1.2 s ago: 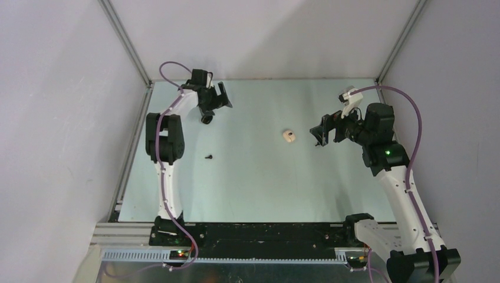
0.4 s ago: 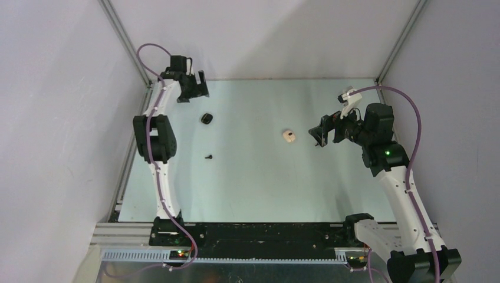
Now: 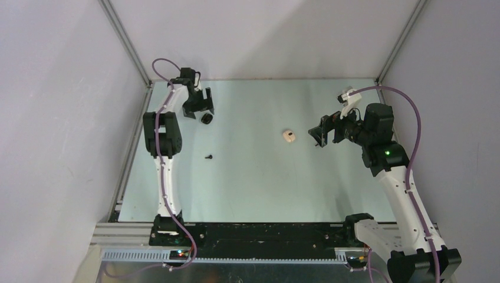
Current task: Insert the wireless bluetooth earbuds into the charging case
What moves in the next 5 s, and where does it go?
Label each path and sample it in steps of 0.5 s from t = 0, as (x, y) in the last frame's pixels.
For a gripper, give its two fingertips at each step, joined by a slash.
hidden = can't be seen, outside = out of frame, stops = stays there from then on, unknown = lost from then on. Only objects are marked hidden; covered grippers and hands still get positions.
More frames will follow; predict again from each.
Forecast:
black charging case: (207, 119) (224, 130) (240, 140) (257, 151) (265, 156) stops
robot's left gripper: (197, 117)/(214, 113) (206, 118)/(217, 115) (217, 122)/(226, 121) (257, 140)/(264, 144) (247, 149)/(259, 162) (202, 107)/(220, 115) (183, 98)/(205, 106) (195, 116)/(214, 126) (200, 118)/(217, 130) stops
robot's right gripper: (309, 130)/(328, 119) (309, 130)/(328, 119) (309, 130)/(328, 119) (307, 132)/(324, 120) (305, 133)/(322, 121) (277, 134)/(289, 117) (261, 139)/(269, 128) (264, 151)/(269, 147) (266, 152)/(271, 148) (266, 155)/(271, 153) (264, 158)/(268, 155)

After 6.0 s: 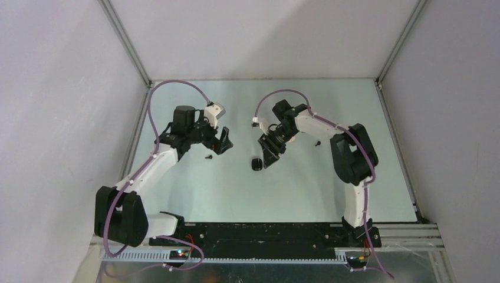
robot's left gripper: (218, 132)/(232, 144) (217, 128)/(232, 140) (217, 127)/(231, 140) (219, 127)/(233, 139) (223, 130)/(236, 140) (246, 134)/(252, 146) (260, 152)/(262, 162) (262, 157)/(264, 166) (264, 162)/(265, 167) (264, 166)/(265, 169) (265, 166)/(265, 169)
robot's right gripper: (264, 167)/(268, 161) (264, 173)/(263, 155) (261, 172)/(259, 156) (259, 174)/(257, 159) (260, 168)/(260, 157) (269, 149)/(271, 135) (271, 160)/(271, 146) (268, 164)/(268, 150) (267, 167)/(266, 154) (266, 170)/(264, 156) (266, 173)/(265, 149)

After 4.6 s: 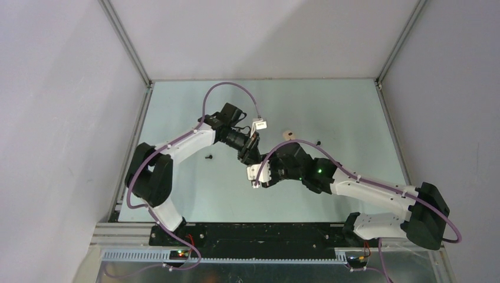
black charging case: hidden (263, 163) (263, 156) (263, 146) (266, 143) (267, 149) stops
robot's left gripper: (264, 167)/(264, 169) (264, 166)/(265, 169) (261, 147)/(261, 151) (264, 148)/(265, 152) (267, 146)/(268, 150) (269, 151)/(269, 155) stops
robot's right gripper: (266, 170)/(264, 156) (267, 172)/(267, 147) (274, 139)/(281, 119) (273, 148)/(273, 131) (270, 154)/(270, 137) (268, 150)/(268, 141) (268, 151)/(267, 142) (271, 149)/(271, 136) (269, 153)/(268, 144) (268, 155)/(267, 149) (267, 155)/(266, 149)

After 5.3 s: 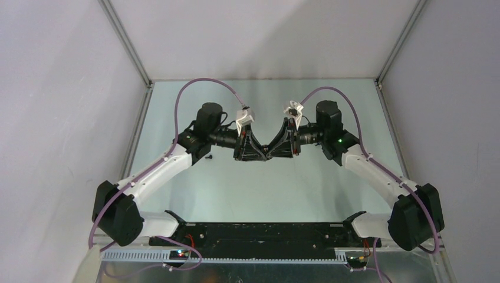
black charging case: (266, 152) (267, 152) (267, 155) (266, 158) (266, 160) (266, 161) (266, 161) (267, 161) (268, 161) (265, 158) (256, 155)
robot's left gripper: (267, 154)/(267, 158) (265, 147)/(266, 165) (266, 153)/(266, 172) (268, 163)/(267, 171) (268, 165)/(267, 170) (267, 166)/(267, 172) (267, 166)/(267, 171) (268, 166)/(267, 171) (268, 168)/(267, 173) (265, 165)/(265, 170) (251, 156)/(251, 161)
robot's right gripper: (266, 154)/(265, 150) (268, 153)/(268, 149) (270, 159)/(269, 155) (269, 160)/(269, 156) (268, 162)/(268, 157) (268, 162)/(267, 158) (268, 162)/(267, 158) (270, 162)/(269, 151) (275, 156)/(276, 143) (288, 142)/(293, 127) (317, 127)/(330, 119)

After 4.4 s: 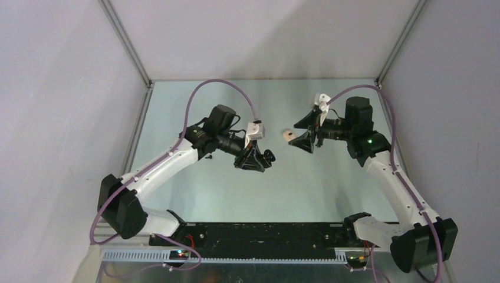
black charging case: (266, 158) (257, 155) (248, 153) (249, 154) (250, 156) (251, 157) (252, 158) stops
robot's left gripper: (265, 165)/(265, 169) (251, 155)/(251, 160) (247, 159)/(248, 164) (248, 160)/(249, 165) (250, 161)/(250, 166) (251, 163)/(251, 168) (252, 164)/(252, 169) stops
robot's right gripper: (289, 142)/(293, 126) (318, 127)/(330, 119) (325, 140)/(337, 133) (320, 145)/(331, 138) (315, 136)/(326, 128) (312, 136)/(321, 131) (314, 138)/(322, 136) (313, 139)/(320, 138) (317, 138)/(326, 136) (315, 137)/(322, 133) (310, 138)/(317, 133)

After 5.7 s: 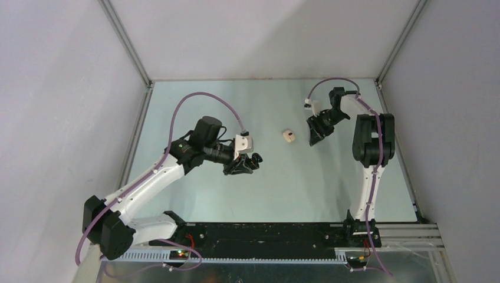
black earbud: (312, 141) (311, 141) (311, 141) (311, 141) (312, 140) (314, 133) (309, 143) (308, 156) stops
robot's right gripper: (311, 145)/(316, 141) (311, 145)/(317, 141) (312, 143)/(317, 139) (310, 145)/(315, 141) (313, 143)/(316, 141) (315, 140)/(317, 138) (308, 135)/(310, 133) (309, 157)/(311, 155) (306, 162)/(311, 157) stops

